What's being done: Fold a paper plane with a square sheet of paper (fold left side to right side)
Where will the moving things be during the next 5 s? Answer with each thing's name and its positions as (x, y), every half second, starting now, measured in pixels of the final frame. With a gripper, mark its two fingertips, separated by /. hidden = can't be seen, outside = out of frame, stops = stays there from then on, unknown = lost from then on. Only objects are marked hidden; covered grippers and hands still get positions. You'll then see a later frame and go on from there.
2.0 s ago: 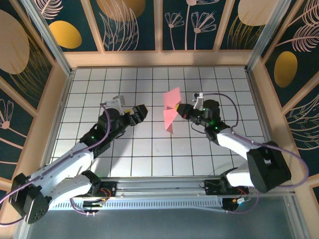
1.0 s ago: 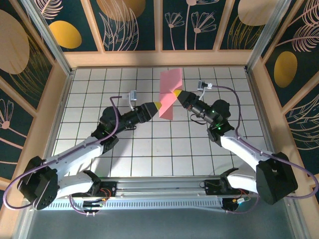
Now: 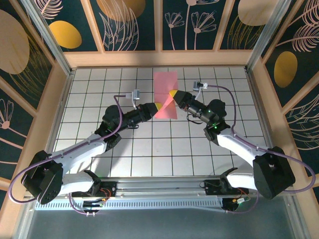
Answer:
pink paper sheet: (165, 95) (161, 102) (157, 109) (154, 116) (156, 124) (158, 131) stops
robot's left gripper: (161, 105)/(161, 105) (156, 103)/(156, 103) (152, 116)/(152, 116) (150, 126)/(150, 126) (158, 134)/(162, 135) (167, 132)/(176, 133) (149, 113)/(159, 110) (135, 114)/(145, 109) (134, 114)/(145, 110) (136, 120)/(146, 115) (144, 132)/(149, 130)
robot's right gripper: (171, 92)/(171, 93) (182, 93)/(187, 96) (204, 105)/(219, 113) (209, 109)/(223, 117) (208, 110)/(222, 118) (204, 112)/(217, 119) (187, 122)/(191, 125) (169, 133)/(169, 133) (165, 132)/(165, 132) stops

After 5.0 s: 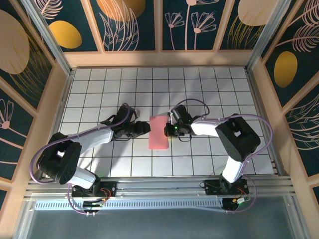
robot's left gripper: (144, 132)/(149, 130) (147, 137)/(151, 135) (148, 137)/(152, 136) (150, 137)/(153, 136) (150, 132)/(155, 131) (150, 133)/(153, 131) (151, 133)/(151, 133) stops
robot's right gripper: (166, 133)/(166, 133) (166, 133)/(166, 133) (166, 133)/(166, 133) (166, 133)/(166, 133) (166, 133)/(166, 133) (166, 133)/(166, 133) (166, 133)/(167, 133) (163, 131)/(173, 127) (155, 156)/(166, 147) (154, 153)/(162, 145) (155, 148)/(157, 146)

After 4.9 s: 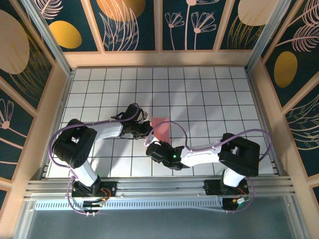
robot's left gripper: (153, 134)/(153, 134) (151, 135)/(153, 134) (144, 124)/(146, 123) (159, 127)/(159, 126) (159, 129)/(159, 129) stops
robot's right gripper: (154, 148)/(157, 145) (155, 147)/(155, 147) (157, 147)/(157, 147) (154, 148)/(154, 148) (155, 147)/(156, 146) (161, 143)/(161, 143) (163, 141)/(163, 141) stops

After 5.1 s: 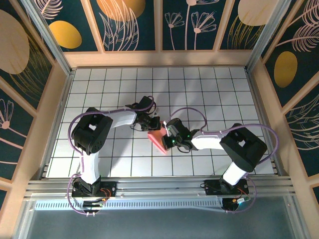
robot's left gripper: (159, 129)/(159, 129) (159, 122)/(160, 121) (150, 126)/(150, 126) (157, 136)/(157, 136) (156, 138)/(156, 138) (154, 140)/(154, 140) stops
robot's right gripper: (163, 141)/(164, 141) (163, 141)/(163, 141) (162, 141)/(162, 141) (162, 141)/(162, 141) (162, 141)/(162, 141) (162, 141)/(162, 141) (162, 141)/(162, 141) (161, 136)/(165, 135) (163, 143)/(163, 143) (159, 150)/(159, 150) (160, 152)/(160, 152)

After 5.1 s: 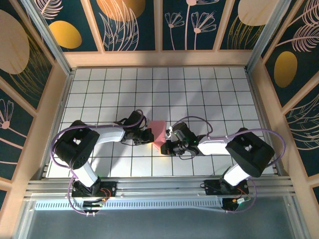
robot's left gripper: (153, 141)/(153, 141) (153, 141)/(153, 141) (153, 141)/(153, 141) (153, 140)/(153, 140) (154, 137)/(154, 137) (158, 144)/(158, 144) (158, 146)/(158, 146) (157, 145)/(157, 145) (149, 137)/(149, 137) (141, 130)/(141, 130) (153, 136)/(153, 136)

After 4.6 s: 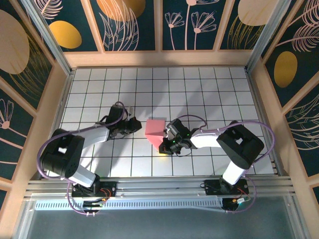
robot's left gripper: (141, 126)/(141, 126) (153, 137)/(153, 137) (153, 139)/(153, 139) (152, 139)/(152, 139) (152, 139)/(152, 139) (152, 139)/(152, 139) (152, 139)/(152, 139) (152, 139)/(152, 139) (152, 139)/(152, 139) (154, 138)/(154, 138) (143, 122)/(147, 120)
robot's right gripper: (160, 153)/(160, 153) (160, 153)/(160, 153) (160, 153)/(160, 153) (159, 149)/(159, 149) (154, 145)/(154, 145) (153, 146)/(153, 146) (155, 147)/(155, 147) (161, 151)/(161, 151) (168, 154)/(168, 154) (169, 134)/(175, 135) (162, 135)/(166, 135)

